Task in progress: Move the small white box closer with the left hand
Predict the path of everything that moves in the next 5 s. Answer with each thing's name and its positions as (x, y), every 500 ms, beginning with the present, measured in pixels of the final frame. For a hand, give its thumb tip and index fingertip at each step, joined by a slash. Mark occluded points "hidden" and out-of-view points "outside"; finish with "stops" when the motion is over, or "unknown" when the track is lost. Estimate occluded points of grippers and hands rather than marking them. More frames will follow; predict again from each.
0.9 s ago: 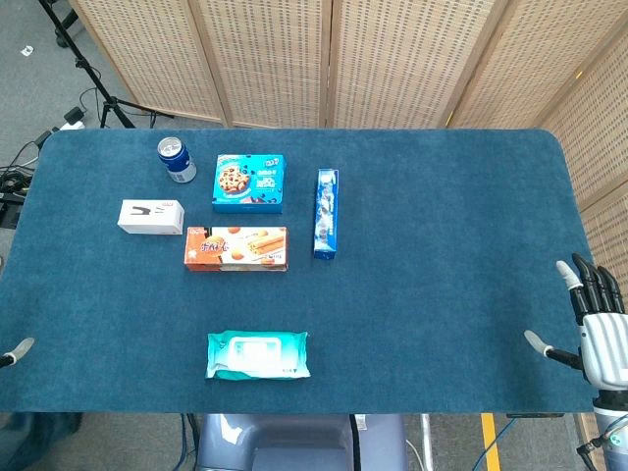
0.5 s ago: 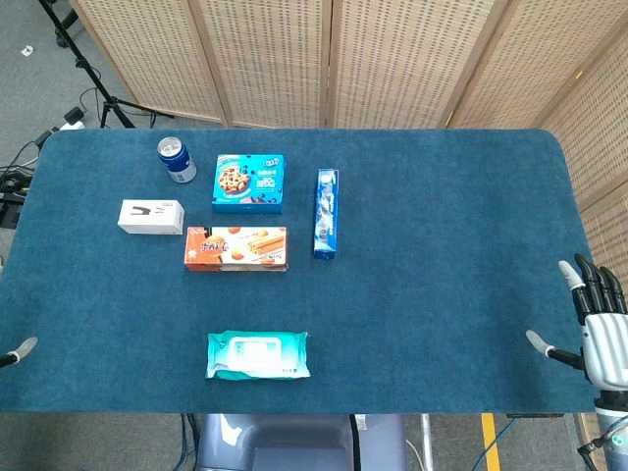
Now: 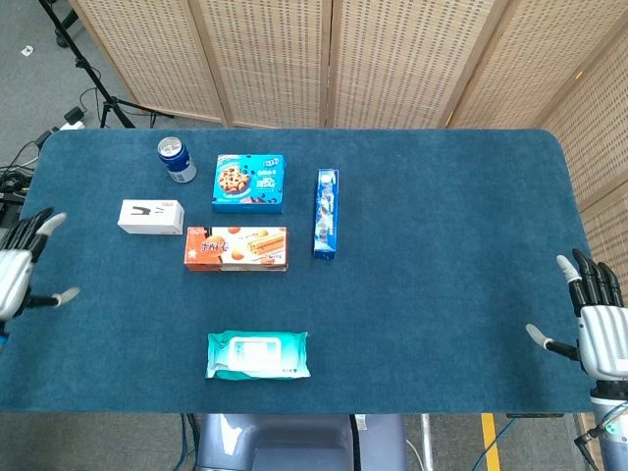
small white box: (151, 217) (151, 217) (151, 217) (151, 220) (138, 231) (114, 276) (112, 316) (122, 295) (126, 287) (126, 287) (121, 283)
left hand: (77, 289)/(65, 215) (128, 237)/(134, 172) (142, 236)/(151, 180) (151, 235)/(158, 196) (139, 245)/(148, 212) (110, 289)/(125, 256) (113, 326)/(129, 293) (122, 300)/(142, 247) (107, 303)/(132, 243) (124, 304)/(143, 255) (117, 298)/(132, 265)
right hand: (528, 327)/(559, 257) (535, 319)/(565, 252) (536, 317)/(566, 250) (536, 316)/(568, 250) (534, 318)/(564, 251) (529, 321)/(557, 253) stops

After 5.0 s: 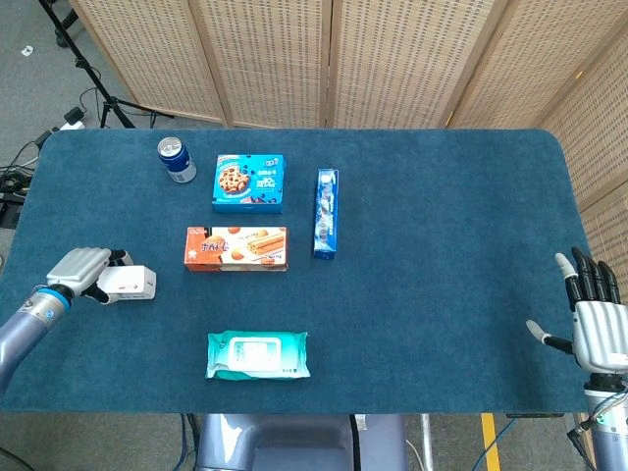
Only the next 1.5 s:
small white box: (121, 283) (113, 315) (114, 323) (121, 305)
left hand: (117, 298)/(132, 265) (112, 326)/(128, 295) (113, 329)/(132, 292) (119, 308)/(139, 260)

